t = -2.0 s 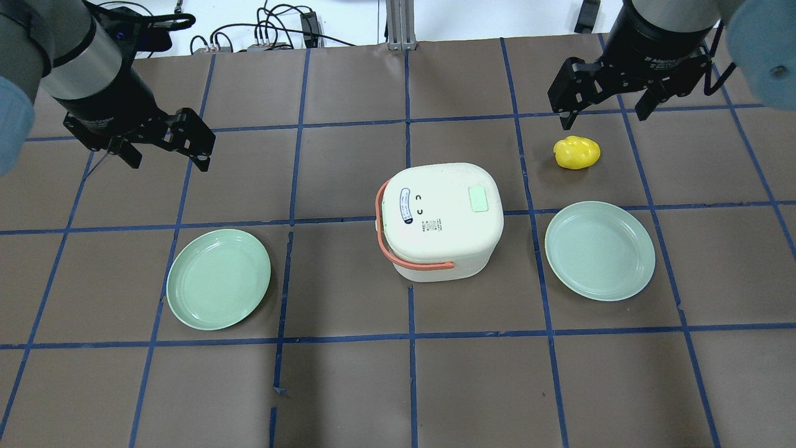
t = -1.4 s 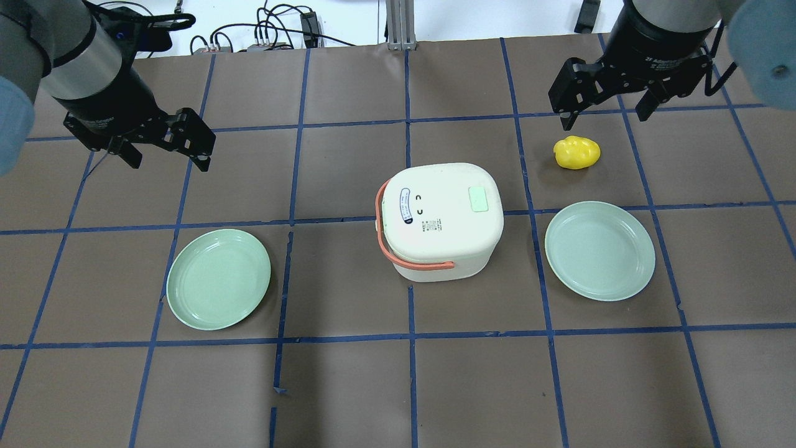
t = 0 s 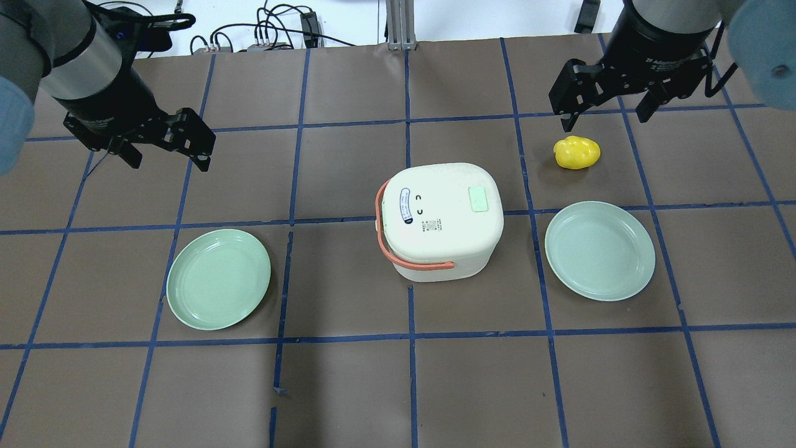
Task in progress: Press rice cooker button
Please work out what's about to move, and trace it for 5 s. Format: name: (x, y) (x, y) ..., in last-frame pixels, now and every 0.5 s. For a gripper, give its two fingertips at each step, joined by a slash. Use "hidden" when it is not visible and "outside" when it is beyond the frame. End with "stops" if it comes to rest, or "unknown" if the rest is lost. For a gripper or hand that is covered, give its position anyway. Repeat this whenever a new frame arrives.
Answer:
robot's right gripper: (568, 125)/(637, 116) (567, 126)/(637, 118) (570, 137)/(622, 131) (567, 151)/(567, 151) (520, 159)/(520, 159) (498, 161)/(498, 161) (484, 176)/(484, 176) (484, 187)/(484, 187) (482, 186)/(482, 186) (479, 193)/(479, 193) (478, 198)/(478, 198)

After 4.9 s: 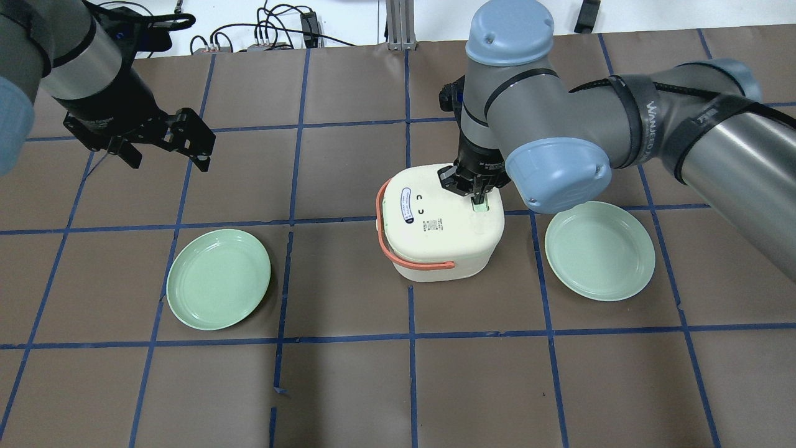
robot's right gripper: (478, 198)/(478, 198) (478, 196)/(478, 196) (480, 182)/(480, 182) (495, 160)/(495, 160) (520, 139)/(523, 139) (542, 119)/(590, 113) (557, 117)/(624, 111) (566, 116)/(634, 111) stops

